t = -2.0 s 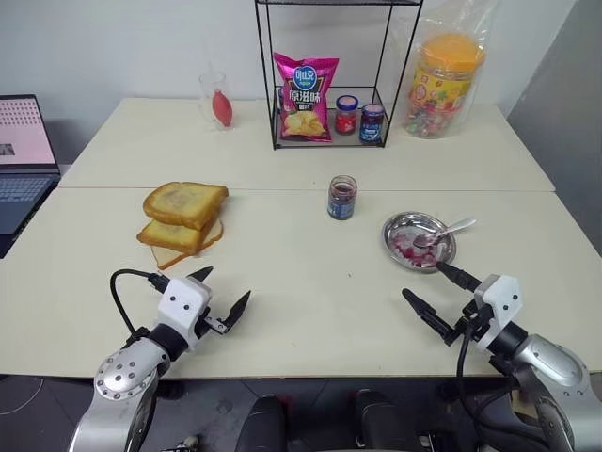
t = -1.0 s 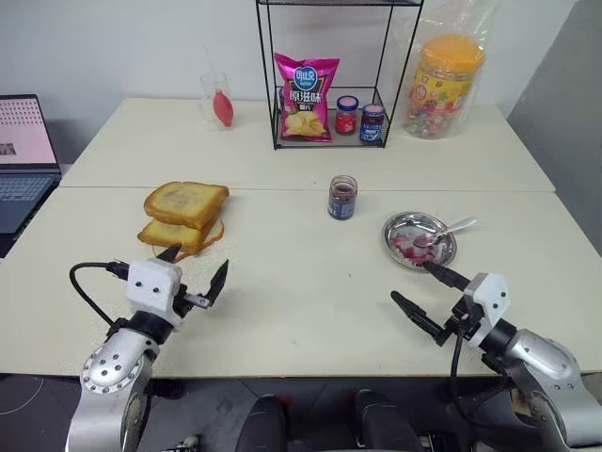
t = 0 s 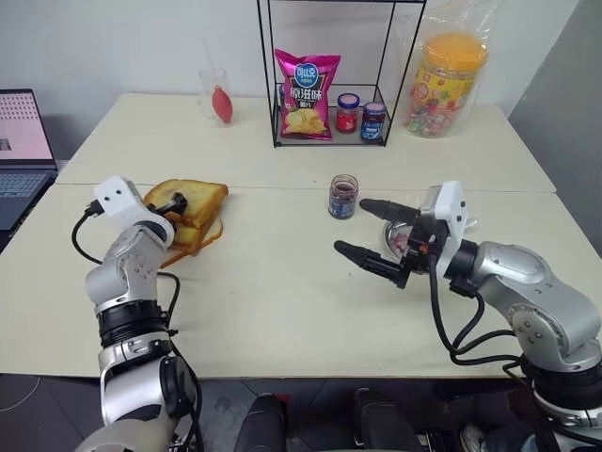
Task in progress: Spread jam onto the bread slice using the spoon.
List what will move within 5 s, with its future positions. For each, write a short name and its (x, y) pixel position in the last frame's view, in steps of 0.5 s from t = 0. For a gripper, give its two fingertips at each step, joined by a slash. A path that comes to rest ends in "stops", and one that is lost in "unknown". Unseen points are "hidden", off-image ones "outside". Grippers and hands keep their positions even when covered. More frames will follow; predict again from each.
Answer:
toasted bread slice: (186, 203) (186, 202) (188, 200) (214, 210) (299, 274) (323, 282) (321, 277) stops
left gripper: (152, 207)/(179, 195) (157, 207)/(176, 199) (168, 206)/(173, 200) (196, 211)/(199, 205) (280, 266)/(284, 263) (308, 274)/(312, 271) (306, 269)/(310, 266) (291, 248)/(308, 267) (295, 218)/(313, 262) (363, 241)/(373, 297) (368, 250)/(375, 305)
right gripper: (334, 244)/(359, 202) (338, 245)/(362, 203) (341, 245)/(364, 201) (348, 254)/(369, 208) (387, 306)/(394, 255) (388, 326)/(399, 274) (384, 322)/(398, 270) (393, 309)/(412, 263) (436, 240)/(477, 218) (467, 214)/(499, 226) (454, 205)/(460, 218)

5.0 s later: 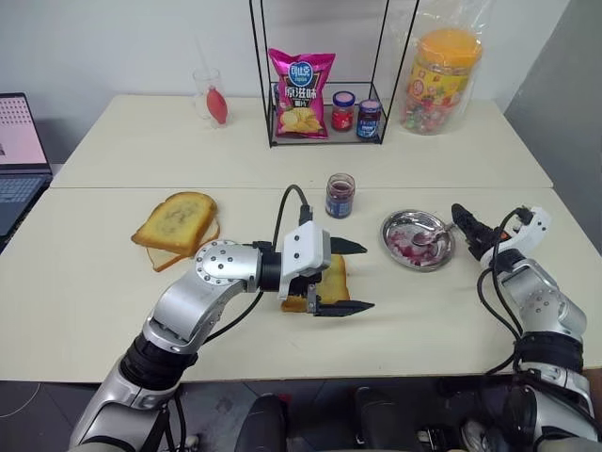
metal spoon: (439, 232) (442, 230) (443, 227) (445, 225) (417, 157) (358, 145) (352, 161) (347, 175) (348, 176) (349, 172) (350, 169)
left gripper: (368, 250)/(375, 305) (363, 245)/(371, 298) (358, 239)/(366, 290) (352, 233)/(361, 282) (277, 211)/(304, 243) (268, 202)/(300, 232) (277, 197)/(309, 226) (279, 194)/(310, 222) stops
right gripper: (454, 205)/(460, 218) (458, 202)/(463, 214) (462, 201)/(466, 212) (466, 200)/(469, 209) (444, 112)/(446, 125) (366, 101)/(368, 112) (350, 128)/(355, 135) (343, 148)/(350, 154) (352, 149)/(357, 156) (359, 142)/(362, 151) (364, 137)/(367, 146)

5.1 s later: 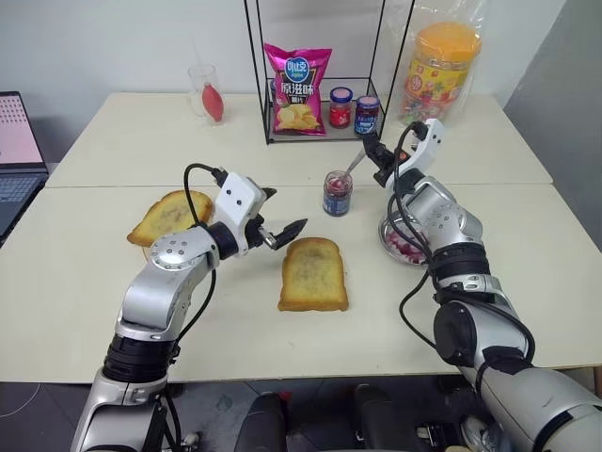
left gripper: (277, 190)/(309, 218) (278, 188)/(309, 218) (278, 188)/(309, 218) (279, 189)/(310, 218) (281, 189)/(312, 218) (282, 187)/(312, 216) (281, 185)/(312, 214) (281, 182)/(312, 211) (281, 180)/(312, 209) (283, 177)/(314, 206) (285, 176)/(315, 206)
right gripper: (365, 136)/(368, 145) (354, 142)/(358, 150) (341, 151)/(347, 157) (347, 153)/(352, 160) (358, 146)/(362, 155) (364, 143)/(367, 152) (367, 142)/(370, 151) (370, 142)/(372, 150) (373, 141)/(376, 149) (377, 139)/(379, 147) (375, 136)/(377, 145)

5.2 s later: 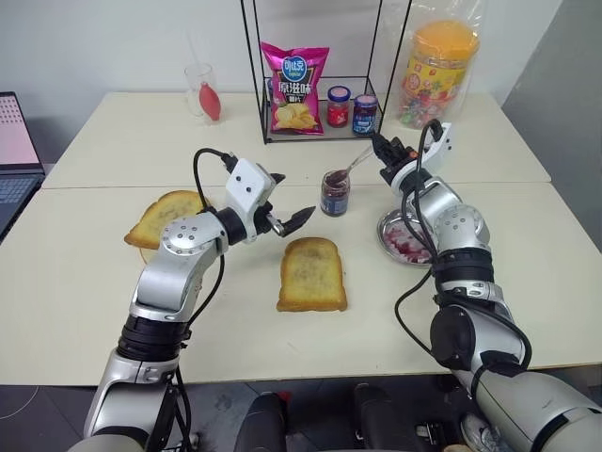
metal spoon: (350, 167) (356, 162) (352, 150) (322, 206) (325, 230) (327, 229) (318, 239) (307, 253) (314, 252) (315, 256) (323, 261)
left gripper: (286, 176)/(316, 206) (288, 177)/(318, 208) (274, 186)/(304, 218) (254, 240)/(281, 278) (252, 264)/(274, 305) (250, 270)/(271, 312) (252, 268)/(273, 310) (254, 264)/(276, 306) (258, 263)/(279, 304) (260, 262)/(281, 303) (264, 261)/(285, 302)
right gripper: (374, 135)/(376, 144) (382, 131)/(384, 141) (383, 113)/(384, 124) (342, 166)/(345, 177) (336, 193)/(339, 202) (327, 192)/(331, 201) (320, 202)/(325, 211) (315, 216)/(319, 224) (326, 217)/(329, 226) (327, 221)/(330, 230) (335, 224)/(338, 234)

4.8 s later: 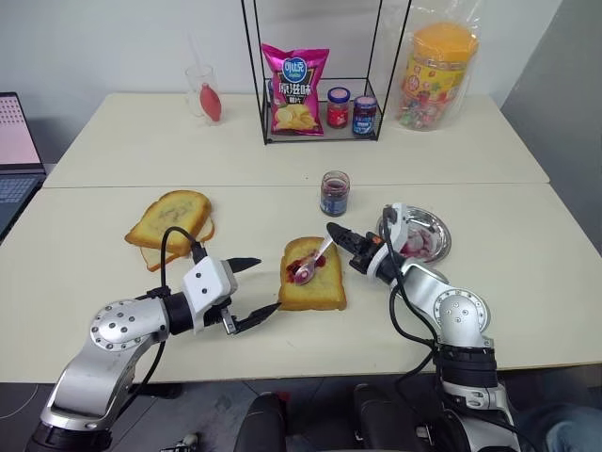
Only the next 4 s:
metal spoon: (315, 259) (324, 251) (314, 250) (313, 245) (334, 227) (390, 209) (436, 223) (437, 229) (437, 234)
left gripper: (262, 261)/(282, 302) (264, 260)/(285, 301) (264, 260)/(284, 301) (262, 258)/(283, 299) (266, 253)/(287, 295) (297, 241)/(317, 288) (341, 228)/(360, 275) (356, 222)/(376, 269) (353, 219)/(373, 265)
right gripper: (327, 224)/(330, 233) (338, 213)/(341, 223) (326, 213)/(329, 222) (327, 207)/(330, 217) (354, 189)/(356, 199) (416, 173)/(418, 185) (465, 195)/(466, 206) (464, 204)/(467, 215) (465, 205)/(471, 221)

